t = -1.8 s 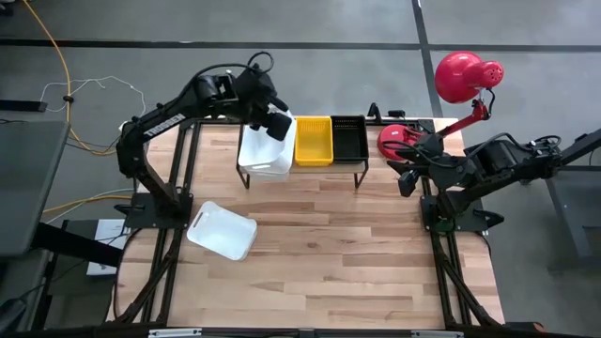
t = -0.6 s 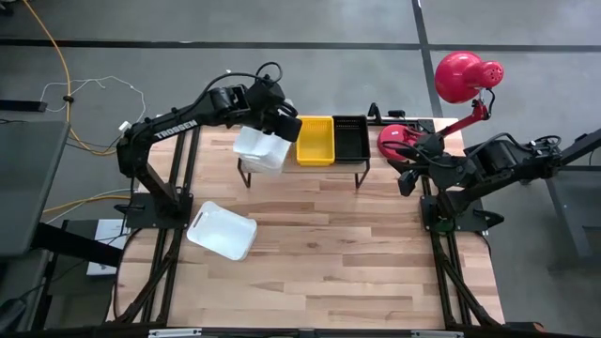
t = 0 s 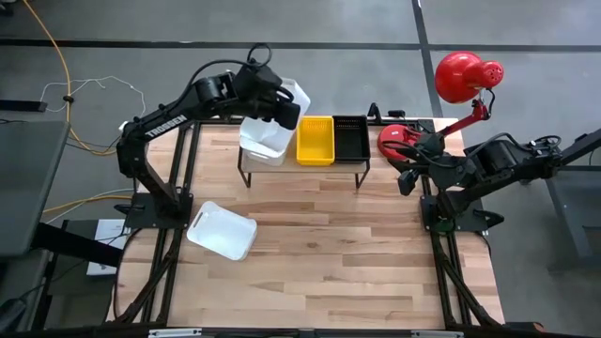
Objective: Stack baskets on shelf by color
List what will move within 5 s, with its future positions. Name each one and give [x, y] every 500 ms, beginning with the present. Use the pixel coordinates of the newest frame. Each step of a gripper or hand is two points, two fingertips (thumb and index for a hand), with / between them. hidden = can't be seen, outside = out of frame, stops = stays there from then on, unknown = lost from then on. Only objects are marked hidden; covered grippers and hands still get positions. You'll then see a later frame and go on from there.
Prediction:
white plastic basket: [274, 119] [268, 99] [269, 107] [269, 115] [268, 120] [266, 125] [262, 130] stops
robot's left gripper: [293, 112]/[293, 112] [286, 99]/[286, 99] [283, 111]/[283, 111] [290, 119]/[290, 119] [290, 121]/[290, 121] [291, 133]/[291, 133] [285, 124]/[289, 127] [279, 99]/[289, 106] [274, 147]/[276, 157] [268, 100]/[274, 111] [274, 93]/[275, 106]

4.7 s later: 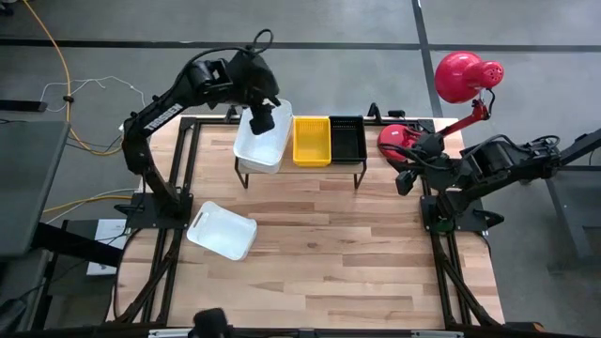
white plastic basket: [263, 132] [263, 133] [263, 134] [265, 128] [269, 120] [264, 128] [260, 136] [258, 142] [258, 144] [261, 140] [262, 140]
human hand: outside outside [224, 329]/[219, 315] [217, 326]/[213, 311] [208, 322]/[205, 306] [208, 329]/[205, 317] [207, 335]/[204, 325] [202, 336]/[198, 327] [204, 331]/[200, 319] [205, 327]/[202, 311] [195, 332]/[192, 317]
robot's left gripper: [270, 94]/[274, 107] [274, 94]/[274, 107] [277, 99]/[277, 107] [277, 99]/[277, 100] [275, 82]/[275, 82] [266, 95]/[266, 95] [271, 104]/[271, 104] [267, 117]/[267, 117] [270, 116]/[270, 117] [268, 101]/[268, 110] [271, 79]/[276, 87]

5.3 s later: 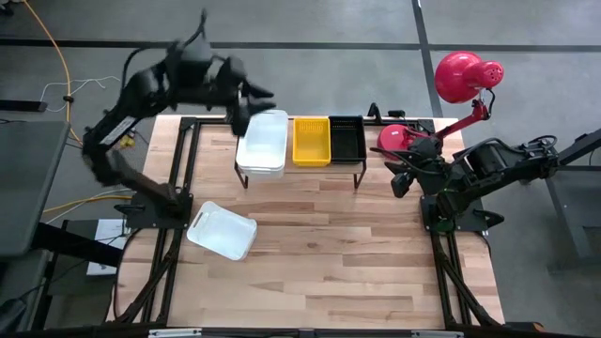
white plastic basket: [222, 230] [222, 230] [222, 230] [222, 230] [222, 230] [227, 198] [233, 144] [243, 102] [261, 108] [262, 123] [264, 120]
robot's left gripper: [274, 94]/[276, 102] [255, 189]/[252, 198] [219, 245]/[214, 254] [219, 251]/[214, 264] [216, 242]/[212, 254] [211, 248]/[209, 253] [221, 259]/[221, 259] [247, 114]/[247, 114] [263, 120]/[263, 120] [272, 130]/[272, 130] [278, 119]/[278, 119]

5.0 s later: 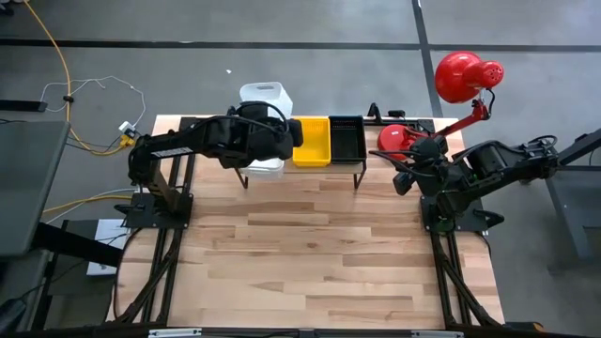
white plastic basket: [264, 120] [263, 126] [260, 131] [260, 131] [260, 131] stops
robot's left gripper: [278, 119]/[278, 119] [276, 127]/[276, 127] [276, 132]/[276, 132] [274, 128]/[277, 129] [272, 121]/[282, 124] [276, 111]/[277, 112] [277, 114]/[277, 114] [285, 117]/[285, 117] [286, 117]/[286, 117] [294, 121]/[294, 121] [308, 150]/[308, 150]

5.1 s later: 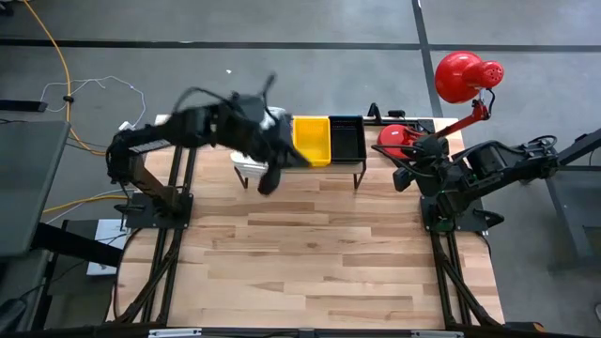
robot's left gripper: [311, 163]/[311, 163] [286, 227]/[286, 227] [261, 238]/[261, 238] [255, 195]/[255, 195] [268, 180]/[268, 180] [277, 172]/[277, 172] [249, 154]/[249, 154] [218, 160]/[218, 160] [224, 178]/[224, 178] [232, 187]/[232, 187] [237, 191]/[237, 191]
robot's right gripper: [391, 157]/[400, 151] [391, 156]/[401, 150] [392, 155]/[401, 150] [392, 155]/[401, 150] [389, 156]/[398, 151] [385, 160]/[394, 155] [385, 162]/[394, 156] [379, 166]/[386, 157] [379, 174]/[385, 167] [388, 177]/[388, 177] [392, 193]/[392, 193]

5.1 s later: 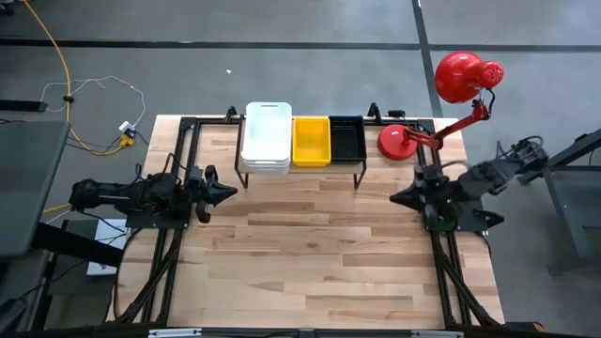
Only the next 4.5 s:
human hand: outside outside outside outside outside outside [0, 293]/[14, 287] [0, 302]/[9, 297] [0, 307]/[6, 303] [0, 310]/[6, 305]
robot's right gripper: [390, 199]/[390, 199] [394, 194]/[394, 194] [381, 199]/[381, 199] [375, 198]/[375, 198] stops

